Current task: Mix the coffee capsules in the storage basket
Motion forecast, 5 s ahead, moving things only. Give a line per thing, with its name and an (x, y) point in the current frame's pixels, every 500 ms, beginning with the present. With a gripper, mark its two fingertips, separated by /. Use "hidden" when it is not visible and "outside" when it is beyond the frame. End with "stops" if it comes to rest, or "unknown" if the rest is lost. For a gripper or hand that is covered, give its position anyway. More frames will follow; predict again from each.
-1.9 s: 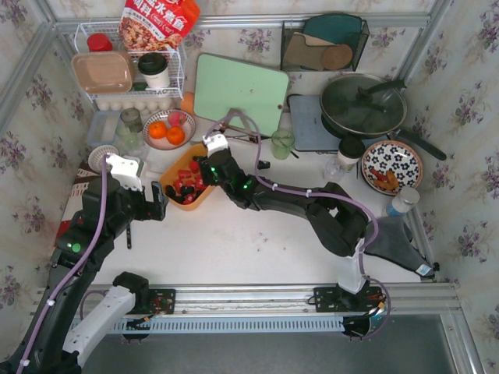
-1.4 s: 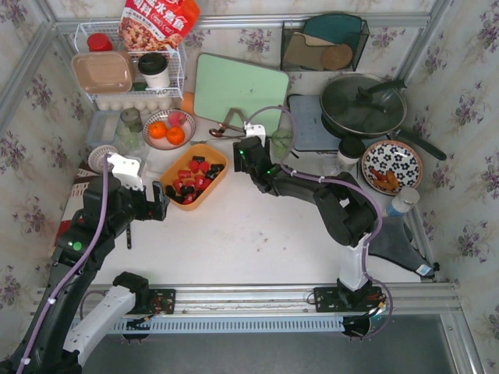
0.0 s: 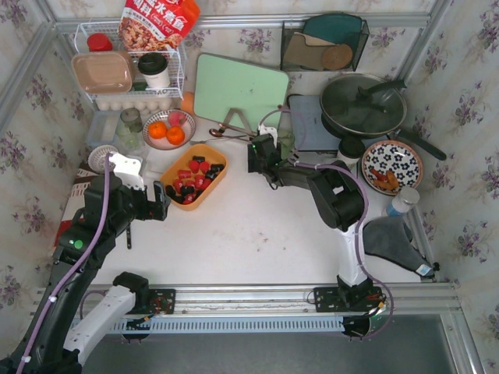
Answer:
black coffee capsule: hidden hidden hidden hidden hidden (268, 189) (266, 202) (266, 218) stops
robot's left gripper: (142, 193)/(170, 198) (142, 193)/(170, 198) (142, 193)/(170, 198) (143, 193)/(171, 198) (141, 193)/(171, 194) (149, 194)/(176, 196) (178, 195)/(200, 198) (227, 202)/(245, 213) (248, 207)/(264, 221) (262, 208)/(276, 220) (265, 212)/(276, 222)
robot's right gripper: (253, 163)/(270, 162) (260, 159)/(275, 158) (262, 162)/(274, 162) (258, 156)/(270, 154) (265, 157)/(277, 153) (264, 176)/(275, 169) (256, 203)/(265, 191) (255, 220)/(262, 207) stops

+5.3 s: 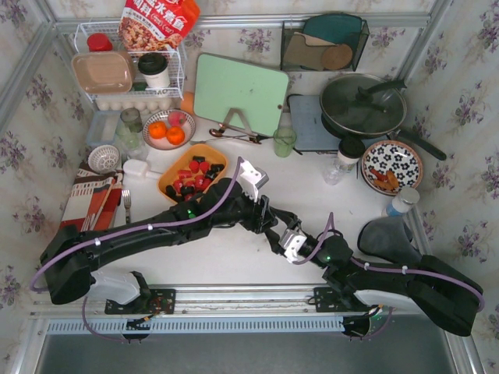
black coffee capsule: (270, 219) (270, 218) (269, 216) (255, 207) hidden hidden hidden hidden hidden (196, 182) (196, 182)
robot's left gripper: (268, 214)/(278, 222) (272, 216)/(276, 219) (270, 212)/(275, 216) (260, 208)/(265, 211) (218, 190)/(224, 193) (185, 185)/(192, 187) (186, 175)/(192, 174) (195, 175)/(201, 174) (189, 177)/(197, 177) (177, 172)/(199, 170) (159, 176)/(185, 172)
robot's right gripper: (257, 220)/(265, 207) (258, 220)/(267, 207) (258, 221)/(274, 200) (259, 222)/(279, 198) (269, 194)/(297, 179) (288, 197)/(317, 187) (287, 203)/(315, 191) stops

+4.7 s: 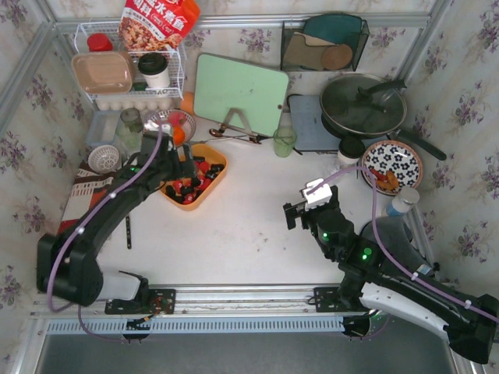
robot's left gripper: (170, 172)/(195, 168) (156, 174)/(183, 171) (139, 190)/(168, 192) (137, 189)/(166, 190) (138, 189)/(167, 189) (138, 189)/(167, 188) (141, 190)/(169, 189) (145, 196)/(172, 199) (127, 200)/(155, 199) (124, 205)/(152, 201) (138, 187)/(163, 190)
robot's right gripper: (287, 203)/(316, 191) (287, 207)/(315, 196) (310, 196)/(340, 195) (328, 194)/(356, 198) (324, 187)/(352, 189) (328, 186)/(356, 189) (328, 172)/(355, 176) stops

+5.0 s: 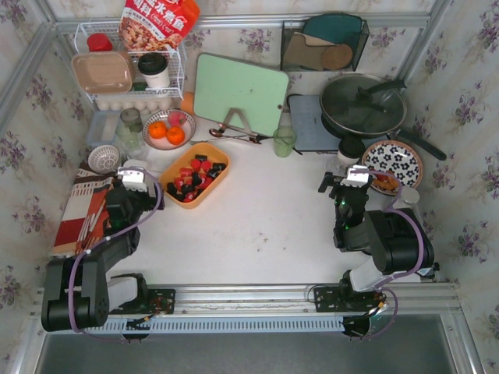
robot's left gripper: (137, 187)/(163, 190) (140, 185)/(165, 186) (140, 181)/(165, 180) stops

